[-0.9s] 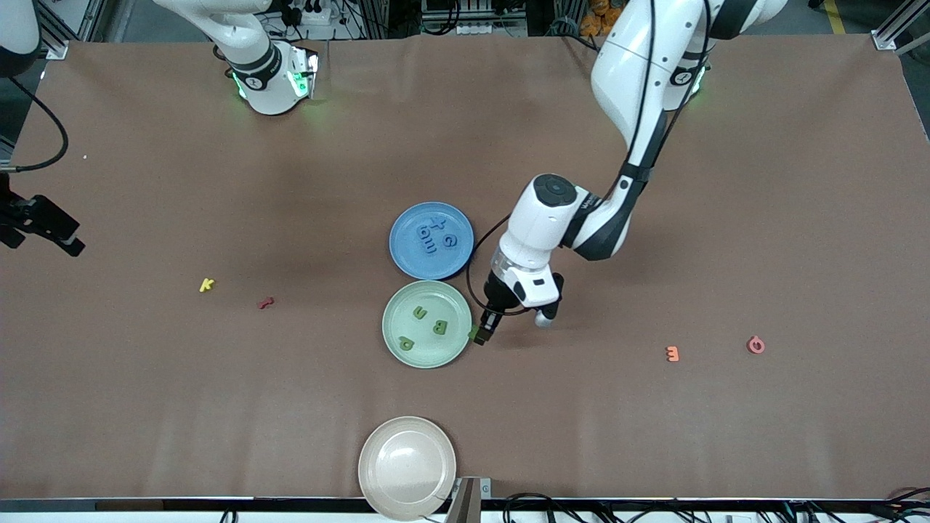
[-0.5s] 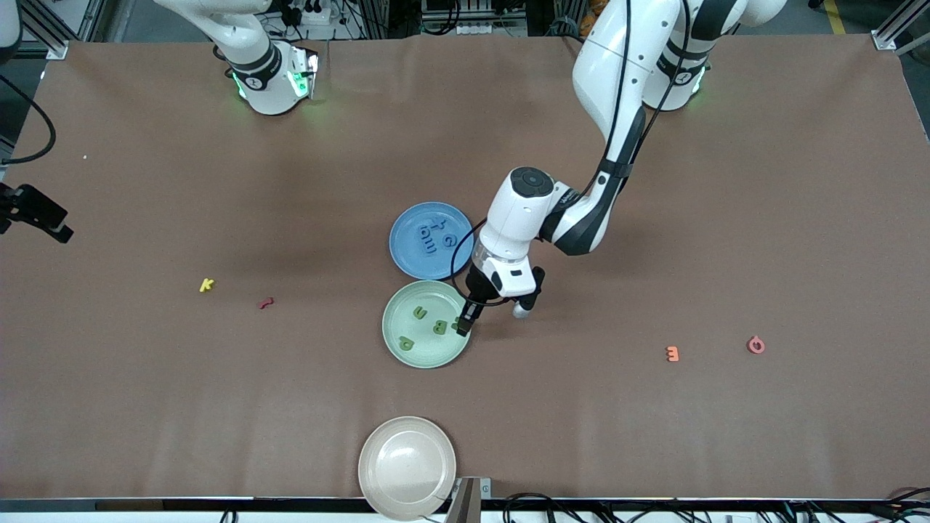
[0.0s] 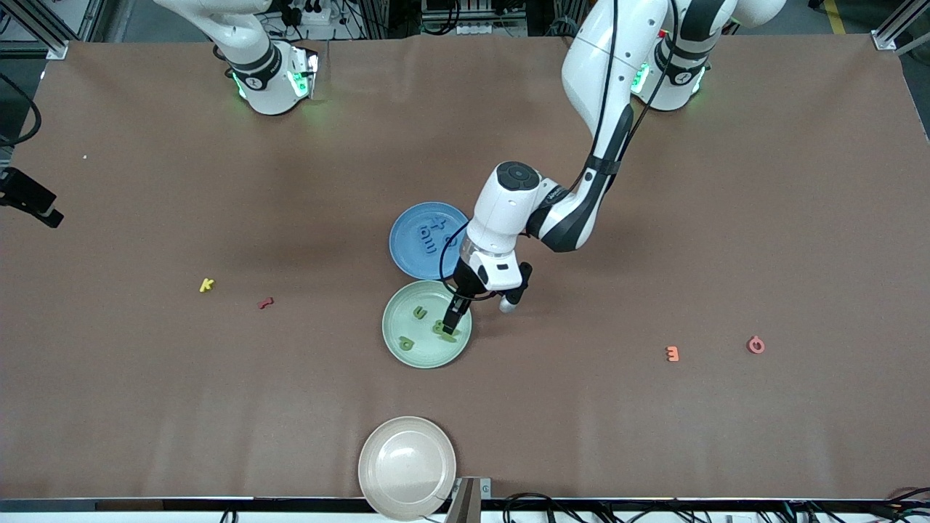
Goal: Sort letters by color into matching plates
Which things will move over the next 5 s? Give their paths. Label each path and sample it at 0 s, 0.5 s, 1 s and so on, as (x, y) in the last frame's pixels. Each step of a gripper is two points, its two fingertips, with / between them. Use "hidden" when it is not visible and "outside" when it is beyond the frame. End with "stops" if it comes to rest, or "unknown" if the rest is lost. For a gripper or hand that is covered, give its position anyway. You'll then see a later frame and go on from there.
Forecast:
robot's left gripper: (447, 332)/(455, 316) (510, 370)/(523, 338) (650, 398)/(674, 367) (680, 330)/(714, 309) (703, 263)/(741, 249) (769, 243)/(814, 233) (780, 229)/(834, 224) (795, 222)/(854, 219) (780, 221)/(839, 221) stops
robot's right gripper: outside/(58, 223) (2, 213)/(61, 222) (10, 209)/(68, 218) (25, 206)/(84, 212) (29, 206)/(88, 211) (33, 205)/(92, 210) (53, 207)/(111, 209) (58, 208)/(117, 209) (62, 205)/(120, 206) (52, 193)/(112, 194) (52, 194)/(112, 195)

